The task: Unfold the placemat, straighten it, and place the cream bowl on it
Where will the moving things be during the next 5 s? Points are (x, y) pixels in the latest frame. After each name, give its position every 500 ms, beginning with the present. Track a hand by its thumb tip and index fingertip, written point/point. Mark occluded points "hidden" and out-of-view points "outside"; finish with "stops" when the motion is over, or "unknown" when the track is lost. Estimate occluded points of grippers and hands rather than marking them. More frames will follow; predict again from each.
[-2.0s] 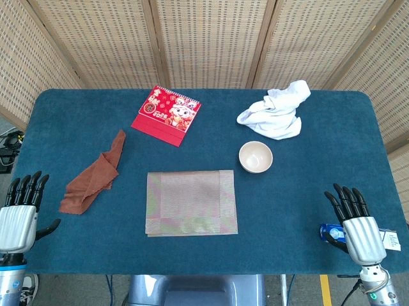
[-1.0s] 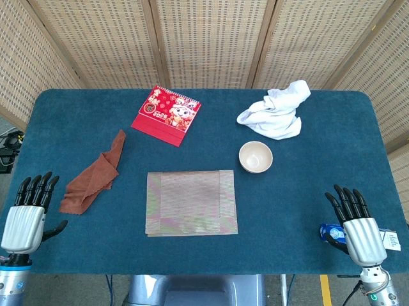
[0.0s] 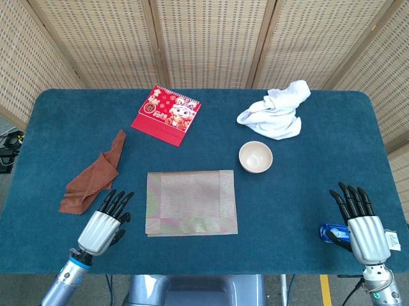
beige woven placemat: (191, 203) (191, 203) (191, 203) (191, 203) (191, 203) (191, 203) (191, 203) (192, 202) (192, 202) (192, 200) (191, 192)
left robot hand: (124, 231)/(129, 219) (134, 232)/(139, 224) (144, 233)/(148, 226) (146, 233)/(150, 227) (146, 232)/(150, 228) (146, 232)/(150, 228) (146, 230)/(150, 226) (146, 222)/(150, 219) (151, 198)/(155, 193) (157, 162)/(160, 157) (149, 142)/(152, 137)
right robot hand: (327, 232)/(330, 191) (328, 231)/(332, 190) (329, 231)/(334, 189) (330, 230)/(336, 189) (330, 230)/(336, 189) (328, 231)/(335, 189) (328, 231)/(335, 189) (328, 231)/(335, 189) (332, 227)/(338, 185) (340, 220)/(350, 178) (341, 218)/(352, 177)

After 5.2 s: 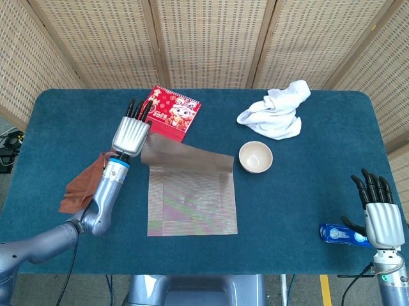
beige woven placemat: (190, 189) (190, 182) (191, 178) stops
left robot hand: (146, 134)/(149, 129) (148, 131)/(151, 126) (143, 135)/(149, 116) (132, 147)/(138, 112) (94, 180)/(93, 138) (57, 207)/(46, 163) stops
right robot hand: (342, 217)/(352, 176) (342, 217)/(352, 175) (341, 217)/(351, 176) (338, 219)/(347, 178) (328, 223)/(333, 182) (315, 232)/(313, 193) (279, 239)/(271, 209) (255, 240)/(244, 211) (246, 239)/(233, 208) (240, 238)/(226, 208) (234, 233)/(223, 204)

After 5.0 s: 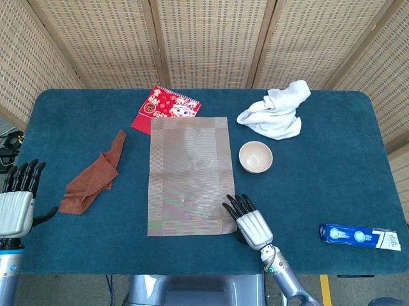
beige woven placemat: (191, 177) (191, 177) (191, 177) (191, 177) (192, 178) (192, 180) (193, 180) (197, 180) (204, 180) (211, 178) (217, 177)
cream bowl: (256, 157) (256, 157) (256, 157) (256, 157) (256, 157) (256, 157) (256, 157) (256, 157) (259, 154) (263, 148) (266, 142)
right robot hand: (234, 233)/(223, 204) (229, 229)/(218, 204) (227, 229)/(217, 210) (225, 229)/(219, 216) (225, 229)/(221, 221) (224, 230)/(223, 224) (229, 227)/(228, 221) (241, 220)/(240, 213) (257, 209)/(257, 200) (268, 199)/(267, 190) (275, 189)/(273, 180)

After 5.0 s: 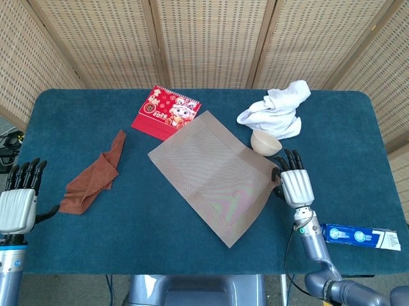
beige woven placemat: (217, 177) (224, 175) (236, 174) (241, 175) stops
cream bowl: (266, 142) (267, 136) (270, 131) (270, 134) (269, 136) stops
left robot hand: (59, 206)/(47, 161) (59, 205)/(47, 161) (60, 205)/(49, 161) (60, 205)/(48, 161) (60, 206)/(48, 162) (60, 207)/(49, 163) (68, 204)/(59, 161) (95, 191)/(97, 149) (127, 182)/(137, 147) (147, 182)/(161, 153) (163, 181)/(176, 157)
right robot hand: (275, 189)/(273, 180) (286, 178)/(284, 168) (300, 172)/(297, 160) (306, 174)/(302, 148) (312, 184)/(313, 147) (322, 197)/(330, 156) (330, 212)/(342, 171) (336, 210)/(351, 168) (342, 206)/(360, 165) (345, 204)/(366, 163) (346, 203)/(369, 162)

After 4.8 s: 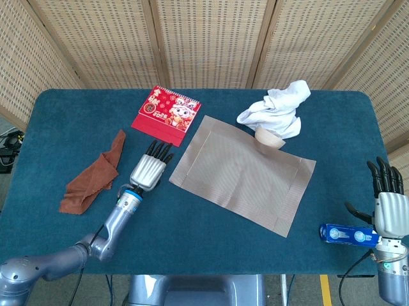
beige woven placemat: (242, 176) (242, 176) (242, 176) (242, 176) (242, 177) (236, 182) (222, 197) (221, 200) (222, 201) (215, 207) (213, 209)
cream bowl: (270, 138) (270, 138) (270, 138) (269, 138) (267, 138) (265, 139) (261, 146) stops
left robot hand: (158, 182)/(173, 155) (169, 181)/(182, 160) (175, 180)/(186, 164) (179, 178)/(187, 167) (178, 178)/(183, 170) (171, 181)/(174, 173) (156, 196)/(160, 189) (159, 210)/(163, 204) (167, 223)/(171, 215) (162, 229)/(167, 221) (159, 233)/(164, 226)
right robot hand: (346, 203)/(368, 162) (346, 203)/(369, 161) (346, 203)/(369, 161) (345, 203)/(368, 161) (344, 203)/(367, 162) (341, 204)/(364, 163) (335, 208)/(355, 166) stops

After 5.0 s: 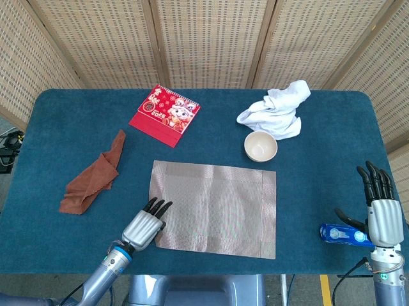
left robot hand: (159, 233)/(164, 226) (161, 238)/(167, 232) (159, 240)/(167, 231) (153, 240)/(169, 212) (137, 236)/(152, 196) (105, 221)/(110, 178) (97, 213)/(96, 168) (94, 210)/(93, 165) (92, 208)/(90, 163) stops
right robot hand: (336, 209)/(357, 167) (336, 210)/(356, 168) (335, 210)/(356, 168) (333, 211)/(355, 168) (330, 210)/(347, 168) (314, 201)/(322, 162) (284, 177)/(283, 147) (271, 171)/(268, 147) (266, 168)/(263, 150) (264, 165)/(260, 153) (263, 164)/(259, 156)

